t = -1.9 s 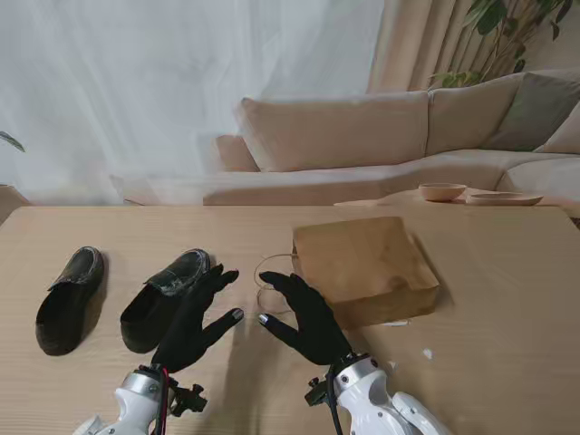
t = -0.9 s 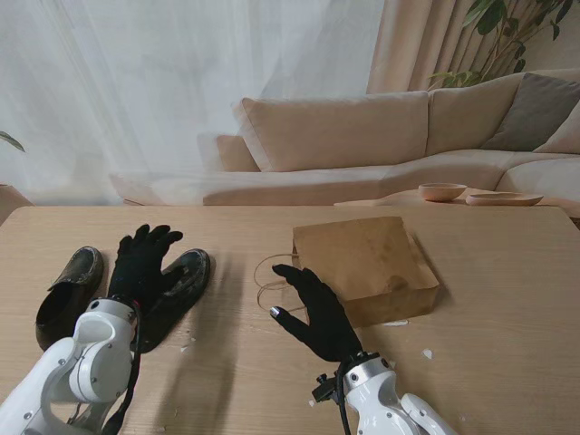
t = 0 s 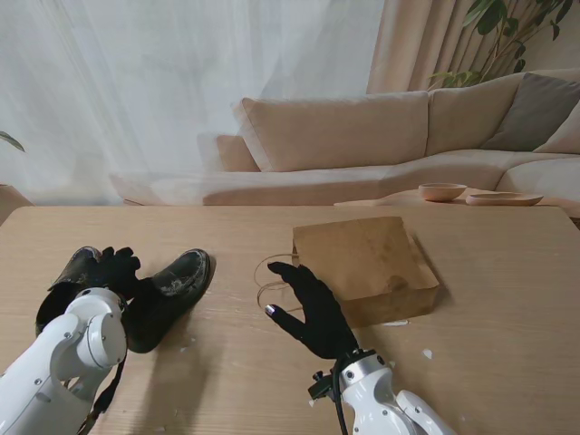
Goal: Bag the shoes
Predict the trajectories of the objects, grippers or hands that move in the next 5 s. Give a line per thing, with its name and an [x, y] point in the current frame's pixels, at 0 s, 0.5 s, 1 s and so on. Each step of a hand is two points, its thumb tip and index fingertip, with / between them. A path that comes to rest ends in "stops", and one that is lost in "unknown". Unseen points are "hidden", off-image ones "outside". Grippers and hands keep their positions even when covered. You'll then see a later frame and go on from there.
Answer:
black leather loafer: [165, 300] [165, 300] [165, 300] [165, 300] [156, 294] [132, 288] [117, 294] [109, 300] [102, 302] [104, 306] [103, 306]
left hand: [151, 284]/[139, 262] [150, 287]/[138, 267] [151, 291]/[139, 272] [156, 294]/[144, 278] [150, 292]/[135, 271] [125, 289]/[108, 264] [117, 293]/[87, 265] [107, 295]/[74, 271] [98, 295]/[62, 274] [94, 297]/[51, 274] [88, 298]/[44, 272]

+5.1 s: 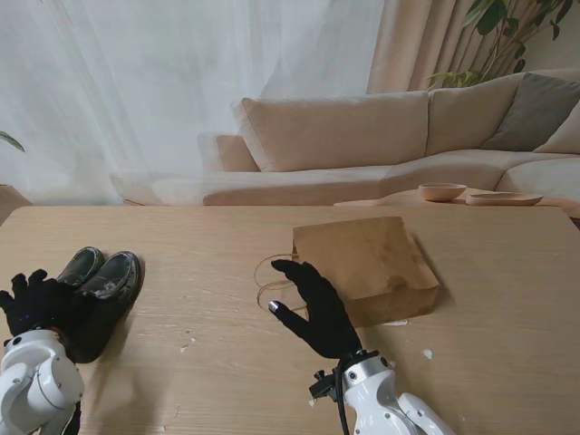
black leather loafer: [63, 297] [63, 293] [62, 292] [64, 293] [64, 293] [71, 284] [91, 274] [123, 271] [145, 271] [156, 279] [158, 280]
black leather loafer: [103, 306] [103, 306] [104, 305] [107, 301] [107, 300] [110, 291] [126, 286] [149, 292] [165, 298] [172, 304] [173, 304]
left hand: [87, 298]/[43, 272] [91, 296]/[50, 270] [93, 295]/[52, 271] [94, 291]/[60, 276] [94, 290]/[62, 276] [100, 283]/[73, 271] [116, 279]/[93, 263] [137, 283]/[122, 255] [149, 285]/[141, 246] [149, 275]/[144, 236] [154, 276]/[140, 252]
right hand: [272, 305]/[273, 263] [273, 305]/[274, 263] [274, 304]/[275, 262] [275, 304]/[276, 262] [275, 304]/[276, 262] [275, 304]/[276, 262] [276, 304]/[277, 262] [276, 303]/[278, 262] [278, 302]/[280, 262] [280, 303]/[282, 263] [284, 300]/[286, 260]

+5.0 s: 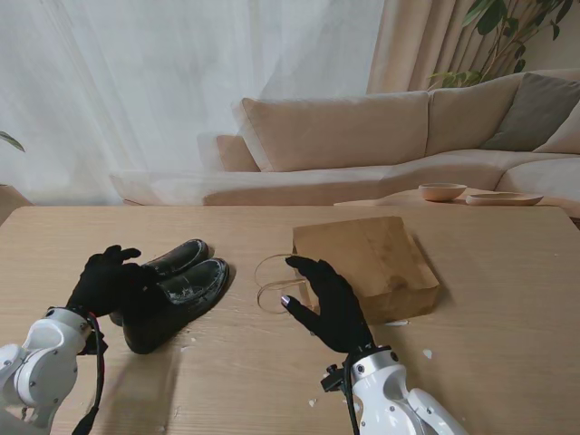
black leather loafer: [158, 280] [158, 280] [158, 280] [158, 280] [158, 280] [158, 280] [160, 278] [173, 269] [182, 259] [172, 256] [162, 265]
black leather loafer: [173, 304] [173, 304] [173, 304] [173, 304] [173, 304] [174, 304] [175, 304] [190, 294] [200, 287] [190, 288] [179, 299]
left hand: [154, 276]/[140, 253] [156, 282]/[143, 261] [160, 285]/[150, 260] [159, 284]/[149, 257] [158, 284]/[147, 253] [160, 286]/[149, 255] [163, 289]/[153, 258] [179, 284]/[172, 248] [186, 280]/[181, 240] [171, 281]/[170, 235] [158, 291]/[161, 242]
right hand: [284, 300]/[286, 260] [292, 298]/[295, 259] [295, 297]/[298, 257] [297, 296]/[300, 256] [297, 295]/[301, 256] [297, 295]/[300, 256] [296, 295]/[299, 256] [295, 295]/[299, 256] [293, 297]/[297, 258] [291, 304]/[290, 265] [282, 297]/[274, 267]

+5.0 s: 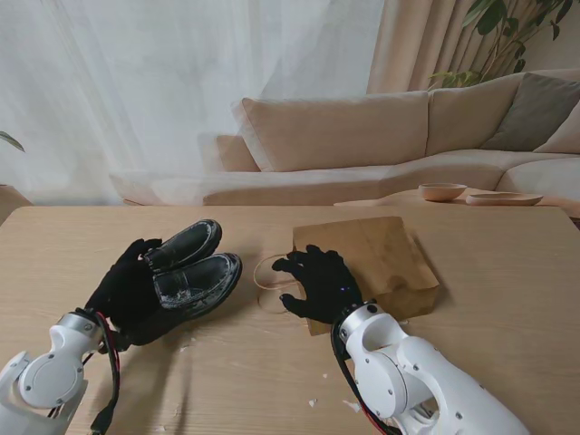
black leather loafer: [162, 265] [163, 267] [166, 272] [165, 273] [172, 276] [197, 288] [214, 294] [233, 298] [247, 297] [262, 295] [279, 297]
black leather loafer: [179, 299] [179, 303] [182, 309] [181, 310] [187, 315] [210, 330] [225, 336] [239, 341] [254, 339] [270, 334] [287, 332]
brown paper bag: [361, 274] [361, 274] [361, 275] [364, 275] [366, 277] [366, 277] [361, 278] [354, 281] [354, 282] [350, 285] [336, 293]
left hand: [158, 291]/[160, 242] [159, 294]/[163, 245] [162, 298]/[167, 249] [161, 298]/[165, 249] [167, 304]/[173, 254] [191, 318]/[198, 268] [208, 325]/[217, 274] [227, 327]/[237, 281] [242, 325]/[246, 278] [256, 322]/[259, 275] [273, 322]/[273, 278]
right hand: [282, 297]/[274, 266] [285, 292]/[277, 268] [280, 305]/[275, 292] [279, 294]/[277, 275] [268, 278]/[275, 268] [267, 261]/[275, 253] [262, 256]/[270, 248] [256, 256]/[264, 249] [254, 256]/[262, 250] [248, 260]/[257, 253] [234, 259]/[244, 247]

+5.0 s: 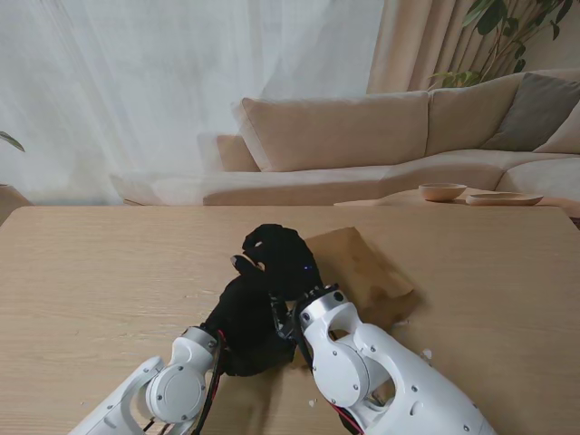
black leather loafer: [279, 297] [288, 300] [293, 301] [294, 298] [291, 294] [295, 296] [299, 299] [294, 296] [290, 296] [290, 297] [295, 300]
black leather loafer: [287, 332] [299, 333] [304, 334] [304, 331] [300, 328] [304, 329] [307, 332] [300, 328] stops
brown paper bag: [336, 293] [337, 304] [326, 311] [326, 309] [323, 308] [323, 308] [323, 313] [316, 311] [311, 314] [311, 314] [314, 318]
left hand: [273, 322]/[273, 278] [283, 324]/[283, 281] [288, 324]/[287, 282] [287, 321]/[289, 279] [284, 317]/[285, 275] [287, 319]/[289, 277] [293, 322]/[294, 280] [287, 319]/[289, 278] [285, 317]/[287, 275] [282, 316]/[285, 274] [284, 317]/[290, 276]
right hand: [234, 259]/[244, 247] [217, 270]/[227, 256] [208, 284]/[214, 266] [211, 289]/[214, 272] [221, 290]/[224, 273] [212, 295]/[215, 277] [204, 303]/[205, 284] [212, 300]/[214, 282] stops

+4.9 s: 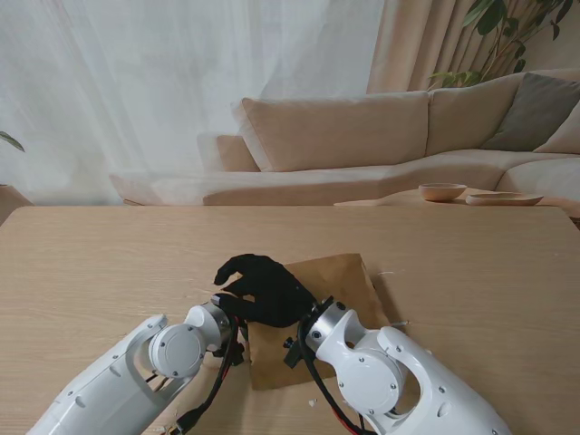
left hand: [285, 317]/[292, 276] [278, 316]/[285, 275] [277, 316]/[284, 273] [277, 314]/[285, 272] [273, 313]/[281, 270] [242, 313]/[251, 263] [211, 314]/[217, 261] [203, 317]/[206, 264] [197, 306]/[204, 268] [228, 324]/[235, 284] [229, 314]/[231, 271]
right hand: [215, 299]/[217, 283] [217, 298]/[218, 283] [218, 297]/[220, 282] [219, 296]/[221, 282] [221, 297]/[223, 282] [223, 298]/[227, 281] [218, 299]/[223, 283] [221, 299]/[229, 284] [255, 293]/[259, 262] [261, 304]/[261, 269] [262, 307]/[261, 268]

